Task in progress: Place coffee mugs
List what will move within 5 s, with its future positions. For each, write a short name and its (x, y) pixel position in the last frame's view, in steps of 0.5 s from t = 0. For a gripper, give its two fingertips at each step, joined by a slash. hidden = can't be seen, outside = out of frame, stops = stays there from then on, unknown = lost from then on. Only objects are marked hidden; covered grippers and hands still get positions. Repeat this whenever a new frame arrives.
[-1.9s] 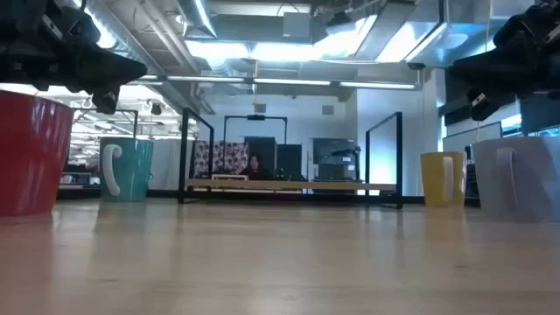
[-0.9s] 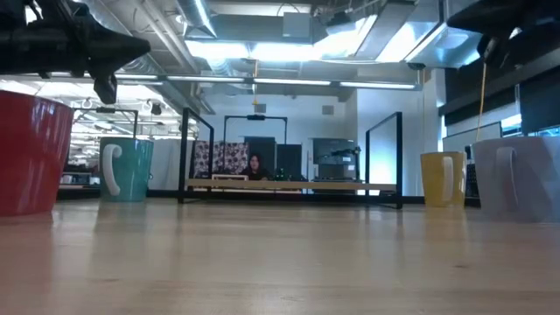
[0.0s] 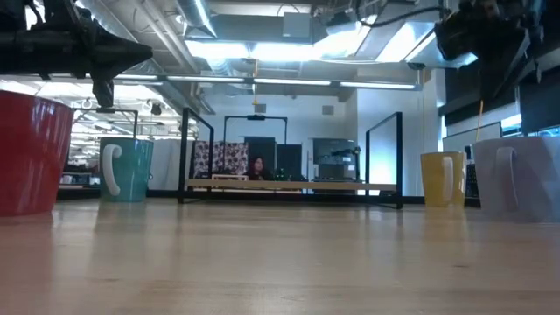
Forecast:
light grey mug: (524, 179) (524, 179) (523, 179) (493, 146) (419, 92) (359, 76) (350, 122) (349, 144) (351, 154) (353, 160) (353, 161)
robot's right gripper: (486, 102)/(489, 108) (483, 141)/(495, 147) (485, 169)/(491, 169) (487, 145)/(487, 145) (407, 32)/(407, 33) (358, 65)/(358, 65) (349, 124)/(349, 124) (350, 140)/(350, 140) (349, 146)/(349, 146) (351, 153)/(351, 153) (351, 153)/(352, 153)

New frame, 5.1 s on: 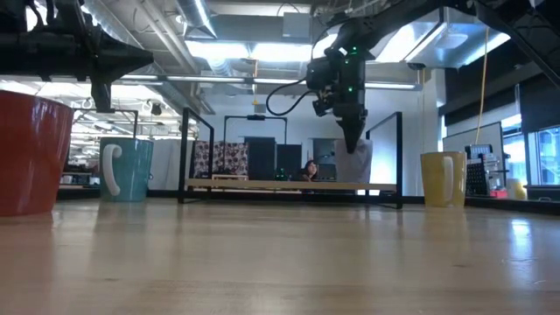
orange mug: hidden hidden hidden hidden hidden hidden hidden hidden (558, 91) (480, 56) (385, 50)
robot's right gripper: (351, 153)/(352, 152) (338, 104)/(340, 108) (351, 2)/(349, 14) outside/(418, 12) outside outside outside outside outside (460, 75)/(459, 75) (371, 60)/(371, 60)

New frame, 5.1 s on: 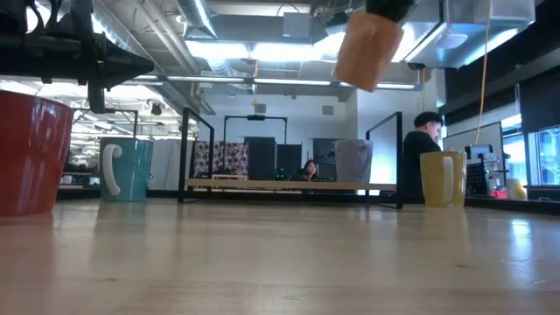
orange mug: (367, 51) (344, 103) (358, 137) (364, 152) (362, 157) stops
robot's left gripper: (154, 67)/(154, 66) (154, 68)/(154, 67) (154, 69)/(154, 67) (154, 68)/(154, 67) (154, 68)/(154, 67) (154, 68)/(154, 67) (154, 68)/(154, 67) (154, 68)/(154, 67) (153, 71)/(154, 65) (158, 30)/(162, 19) (158, 47)/(167, 41)
robot's right gripper: (359, 61)/(359, 61) (339, 106)/(339, 106) (353, 139)/(353, 139) (358, 154)/(357, 153) (355, 154)/(354, 153) (356, 154)/(355, 153) (360, 152)/(356, 150) (346, 126)/(344, 123) (340, 44)/(338, 50) (380, 52)/(378, 60) (398, 76)/(395, 83)

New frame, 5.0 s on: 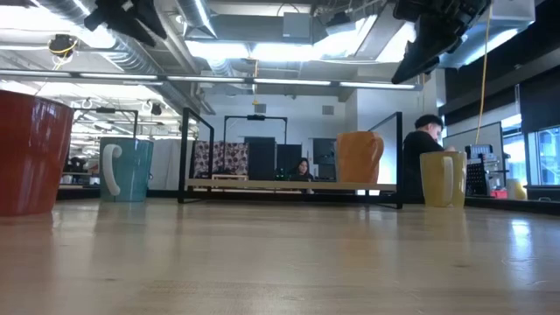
teal mug with white handle: (125, 169) (125, 169) (125, 169) (125, 169) (125, 169) (128, 161) (138, 123) (175, 67) (232, 46) (269, 73) (287, 113)
robot's left gripper: (158, 47)/(167, 41) (140, 99)/(150, 97) (127, 128)/(134, 128) (126, 140)/(132, 141) (125, 153)/(130, 154) (129, 154)/(130, 155) (129, 104)/(130, 104) (164, 49)/(164, 49) (226, 38)/(226, 37) (258, 63)/(259, 62) (273, 111)/(274, 111)
robot's right gripper: (398, 76)/(395, 83) (396, 82)/(393, 88) (393, 91)/(393, 96) (401, 96)/(399, 100) (400, 96)/(398, 100) (400, 96)/(397, 99) (400, 96)/(397, 99) (400, 96)/(398, 99) (400, 96)/(398, 99) (404, 99)/(402, 103) (421, 108)/(419, 112)

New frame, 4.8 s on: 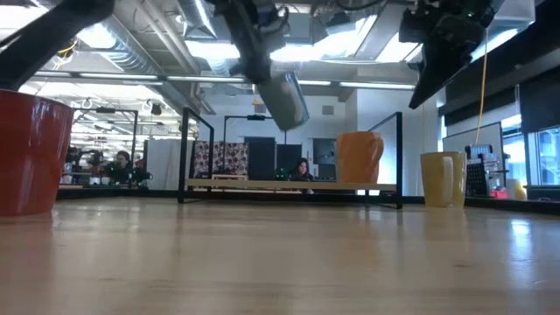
teal mug with white handle: (283, 101) (292, 132) (293, 148) (292, 152) (296, 154) (302, 155) (306, 155) (307, 155) (307, 155) (309, 155) (316, 156)
robot's left gripper: (269, 93)/(270, 93) (277, 127)/(278, 127) (277, 138)/(278, 138) (278, 138)/(280, 137) (288, 136)/(290, 135) (292, 134)/(297, 132) (290, 139)/(296, 138) (294, 122)/(299, 120) (272, 135)/(277, 134) (284, 143)/(289, 142) (288, 142)/(293, 141)
robot's right gripper: (413, 105)/(412, 108) (426, 111)/(425, 114) stops

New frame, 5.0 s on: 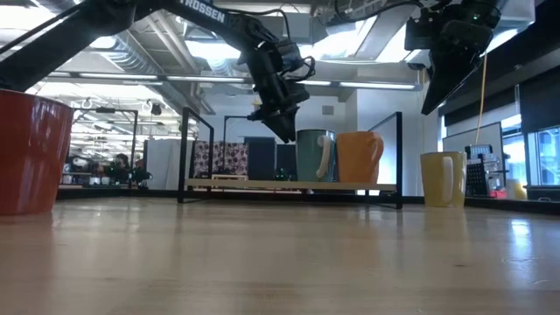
yellow mug with white handle: (444, 179) (444, 179) (444, 179) (444, 179) (444, 179) (444, 179) (444, 179) (441, 140) (410, 87) (359, 59) (333, 98)
robot's left gripper: (288, 142)/(293, 141) (285, 57)/(289, 53) (240, 61)/(241, 56) (210, 62)/(211, 59) (211, 62)/(211, 58) (210, 62)/(211, 59) (210, 62)/(211, 59) (210, 62)/(211, 59) (210, 62)/(211, 59) (204, 57)/(205, 53) (190, 42)/(190, 37)
robot's right gripper: (426, 111)/(424, 114) (404, 70)/(406, 73) (401, 81)/(412, 83) (417, 132)/(433, 132) (417, 156)/(429, 155) (420, 164)/(431, 163) (427, 164)/(428, 164) (429, 131)/(429, 131) (402, 67)/(402, 67) (363, 34)/(363, 34) (322, 75)/(322, 75)

